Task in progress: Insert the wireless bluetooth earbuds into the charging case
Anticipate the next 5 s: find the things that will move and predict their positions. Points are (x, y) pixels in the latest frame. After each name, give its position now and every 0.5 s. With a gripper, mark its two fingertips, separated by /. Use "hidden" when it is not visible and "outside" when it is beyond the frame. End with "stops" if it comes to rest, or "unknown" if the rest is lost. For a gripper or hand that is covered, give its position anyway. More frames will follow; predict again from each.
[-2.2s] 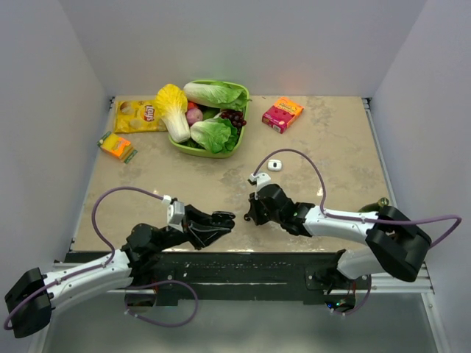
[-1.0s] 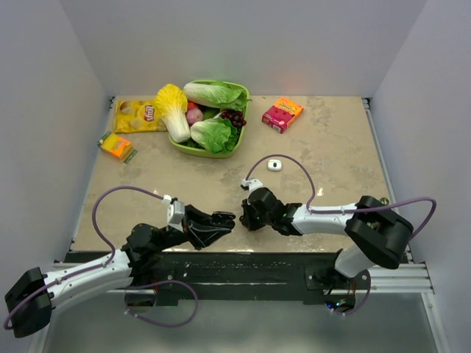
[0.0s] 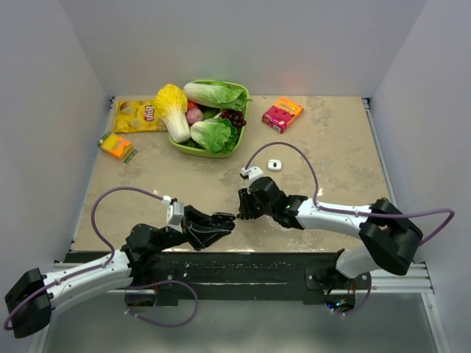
black charging case: (223, 220) (222, 220) (223, 220) (224, 220) (224, 220) (224, 221) (224, 221) (224, 221) (226, 221) (231, 226) (234, 227)
black earbud: (240, 216) (240, 216) (240, 216) (240, 216) hidden hidden hidden hidden (249, 200) (247, 207) hidden
robot's left gripper: (229, 223)/(230, 230) (229, 223)/(230, 230) (229, 223)/(230, 230) (230, 223)/(231, 230) (230, 223)/(231, 230) (231, 224)/(231, 231) (231, 224)/(231, 231) (231, 225)/(231, 232) (231, 223)/(233, 230) (236, 229)/(236, 236) (242, 231)/(242, 238)
robot's right gripper: (240, 209)/(247, 205) (242, 210)/(249, 206) (241, 211)/(249, 207) (239, 213)/(247, 209) (237, 215)/(244, 211) (237, 216)/(240, 213) (237, 217)/(240, 215) (241, 218)/(242, 218) (256, 187)/(256, 187) (250, 204)/(250, 204) (235, 232)/(235, 231)

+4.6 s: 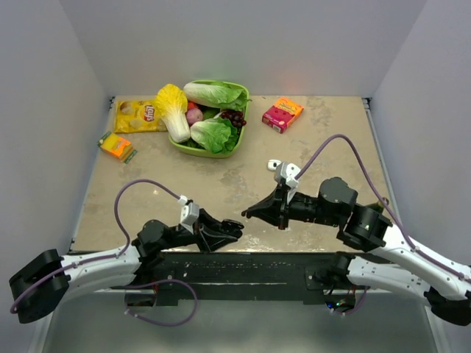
robot's right gripper: (247, 210)/(248, 210) (235, 231)/(235, 230) (234, 226)/(235, 226) (232, 228)/(232, 227) (231, 228)/(231, 228) (234, 229)/(239, 217) (251, 199)/(256, 194) (243, 210)/(252, 201) (230, 220)/(249, 196) (231, 222)/(249, 198) (231, 226)/(249, 201)

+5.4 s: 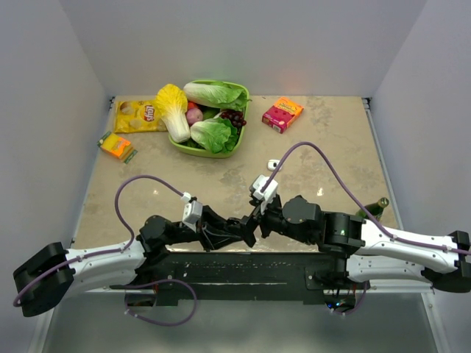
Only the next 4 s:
black charging case: (236, 225) (237, 226) (237, 228) (237, 230) (240, 217) (246, 193) (245, 186) stops
robot's left gripper: (242, 229)/(242, 237) (242, 228)/(243, 236) (243, 232)/(242, 240) (243, 231)/(242, 239) (242, 223)/(243, 230) (255, 189)/(260, 191) (247, 185)/(255, 187) (218, 191)/(239, 193) (179, 195)/(201, 186)
robot's right gripper: (231, 227)/(249, 202) (246, 209)/(257, 196) (246, 209)/(246, 209) (238, 218)/(238, 218) (249, 208)/(258, 201) (257, 210)/(275, 201) (261, 210)/(280, 202) (262, 211)/(280, 202) (252, 210)/(278, 200)

